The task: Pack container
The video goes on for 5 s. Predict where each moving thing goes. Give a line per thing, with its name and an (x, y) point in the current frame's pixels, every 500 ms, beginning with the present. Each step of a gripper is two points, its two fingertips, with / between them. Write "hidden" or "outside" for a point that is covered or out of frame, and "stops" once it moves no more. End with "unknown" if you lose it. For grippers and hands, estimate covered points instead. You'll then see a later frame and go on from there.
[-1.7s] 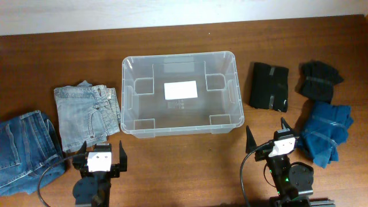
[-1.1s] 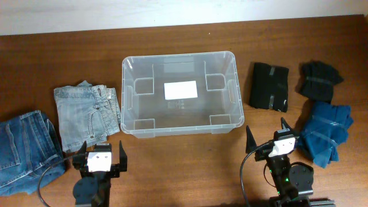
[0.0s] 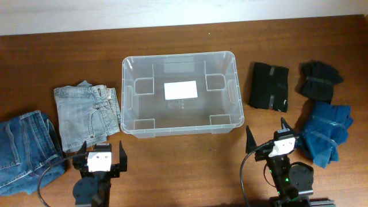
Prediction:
robot's right gripper: (248, 127)/(277, 120) (248, 127)/(277, 120) (248, 127)/(277, 120) (249, 125)/(276, 119) (262, 117)/(291, 117) (278, 80)/(312, 87) (299, 66)/(332, 75) (287, 79)/(312, 85) (286, 81)/(302, 87) (278, 86)/(291, 92) (276, 90)/(284, 95)

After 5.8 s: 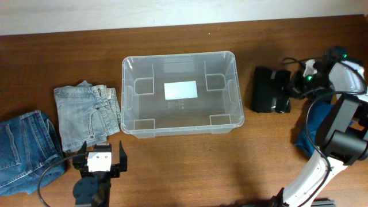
flat black taped garment: (271, 90) (244, 86) (214, 82) (184, 77) (156, 90) (151, 97) (150, 99) (151, 102) (152, 103) (153, 105) (156, 106)
robot's right gripper: (282, 93)/(282, 93) (290, 77)/(290, 77) (253, 63)/(254, 63) (190, 74)/(191, 74) (155, 89)/(155, 89) (149, 93)/(149, 93) (148, 94)/(148, 94) (147, 98)/(147, 98) (147, 98)/(147, 98) (147, 100)/(147, 100) (142, 105)/(163, 104)

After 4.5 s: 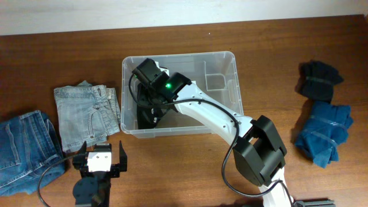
robot's right gripper: (147, 100)/(147, 100) (142, 105)/(164, 103) (161, 98)/(184, 95) (184, 93)/(184, 93) (181, 104)/(181, 104) (178, 106)/(178, 106) (179, 108)/(179, 108) (172, 111)/(172, 111) (181, 105)/(182, 105) (211, 76)/(211, 76) (310, 71)/(310, 71)

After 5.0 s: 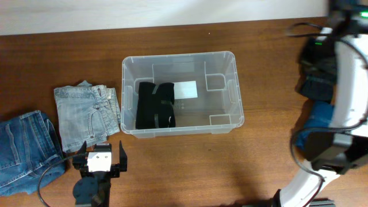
blue taped garment: (324, 133) (324, 133) (324, 133) (324, 133) (324, 133) (323, 132) (322, 131) (316, 128) (303, 119) stops
robot's right gripper: (310, 71)/(310, 71) (361, 124)/(361, 124) (347, 140)/(349, 147) (338, 119)/(345, 132) (340, 122)/(352, 137) (328, 127)/(343, 144) (327, 127)/(334, 138) (321, 126)/(326, 134) (303, 116)/(312, 129) (314, 117)/(328, 131) (310, 119)/(323, 134)

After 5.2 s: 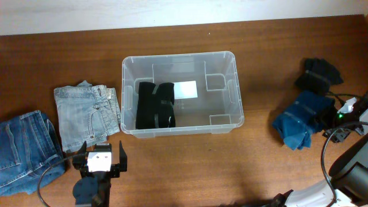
blue taped garment: (303, 119) (303, 119) (302, 121) (300, 102) (250, 74) (206, 82) (191, 96) (189, 98) stops
robot's right gripper: (310, 119)/(320, 132) (308, 119)/(316, 129) (310, 123)/(310, 123) (318, 101)/(319, 102) (256, 65)/(257, 65) (199, 82)/(200, 82) (193, 93)/(194, 93) (191, 95)/(192, 95) (191, 97)/(192, 97) (183, 96)/(200, 97) (186, 93)/(211, 89)

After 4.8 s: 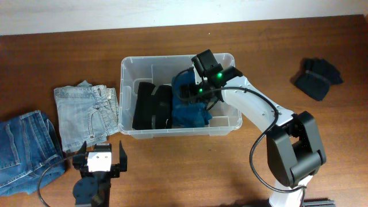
robot's right gripper: (181, 98)/(205, 96) (195, 84)/(215, 79) (213, 83)/(213, 83) (205, 92)/(206, 92) (202, 95)/(203, 94) (213, 90)/(213, 90) (243, 76)/(243, 76) (322, 69)/(322, 69) (336, 68)/(354, 85) (315, 79)/(329, 94) (317, 75)/(331, 88)

